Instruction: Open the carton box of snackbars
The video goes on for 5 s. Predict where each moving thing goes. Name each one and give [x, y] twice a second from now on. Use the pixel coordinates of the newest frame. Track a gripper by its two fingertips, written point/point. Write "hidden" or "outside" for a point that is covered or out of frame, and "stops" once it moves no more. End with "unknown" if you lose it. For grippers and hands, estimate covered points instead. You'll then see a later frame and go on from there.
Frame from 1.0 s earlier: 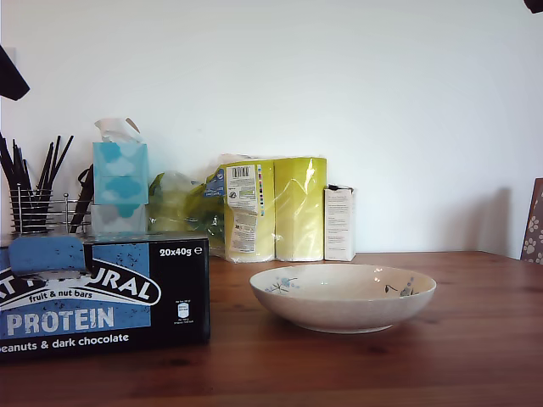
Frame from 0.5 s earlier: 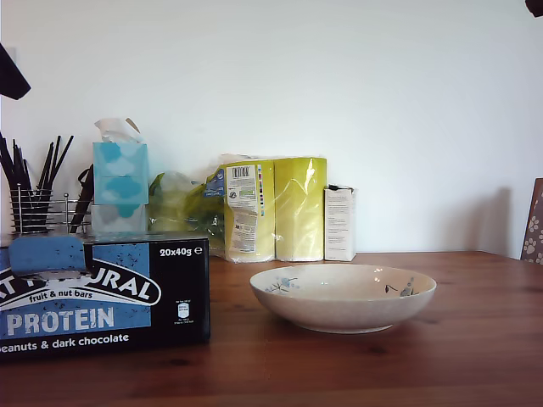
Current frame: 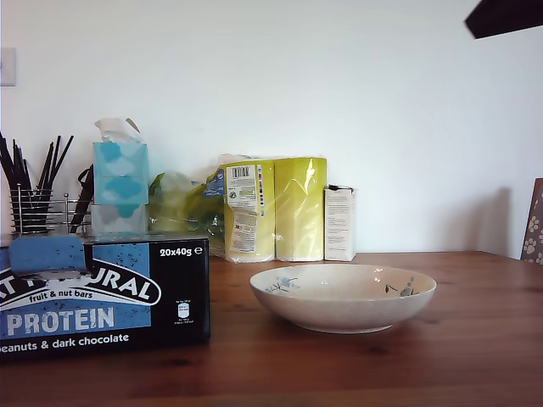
black and blue snack bar carton: [96, 293] [96, 293] [96, 293] [94, 291] [92, 288] [95, 281] [99, 275] [101, 270] [101, 269] [101, 269] [101, 261]
left gripper: outside [37, 185]/[28, 193] [86, 249]/[75, 256] [79, 259]/[67, 265] [72, 270]/[60, 275] [81, 186]/[71, 191] [89, 103]/[81, 106] [90, 90]/[82, 94] [81, 183]/[72, 188] [88, 248]/[77, 253] [104, 230]/[94, 237]
right gripper: [465, 22]/[475, 38] [397, 67]/[407, 82] [391, 72]/[401, 87] [391, 72]/[401, 87] [391, 72]/[401, 87] [397, 79]/[408, 95] [402, 86]/[414, 102] [406, 91]/[418, 106] stops

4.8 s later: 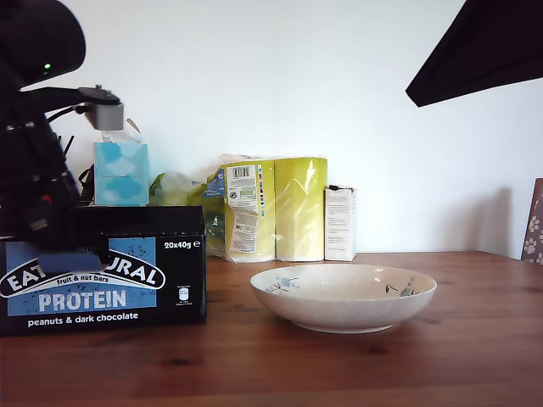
black and blue snack bar carton: [101, 270] [101, 248] [102, 229] [103, 227] [103, 229] [103, 237] [103, 253] [103, 271] [105, 278] [107, 262] [107, 251]
left gripper: [102, 258]/[92, 264] [108, 188]/[98, 196] [106, 129]/[97, 139] [83, 119]/[74, 130] [96, 143]/[89, 154] [119, 161]/[112, 170] [131, 192]/[125, 199] [124, 225]/[116, 231] [118, 231]/[110, 236] [118, 186]/[111, 192] [92, 131]/[85, 138]
right gripper: [406, 91]/[418, 107] [406, 91]/[418, 107] [406, 91]/[418, 107] [406, 91]/[418, 107] [406, 91]/[418, 107] [405, 90]/[417, 106] [390, 25]/[399, 40] outside outside outside outside

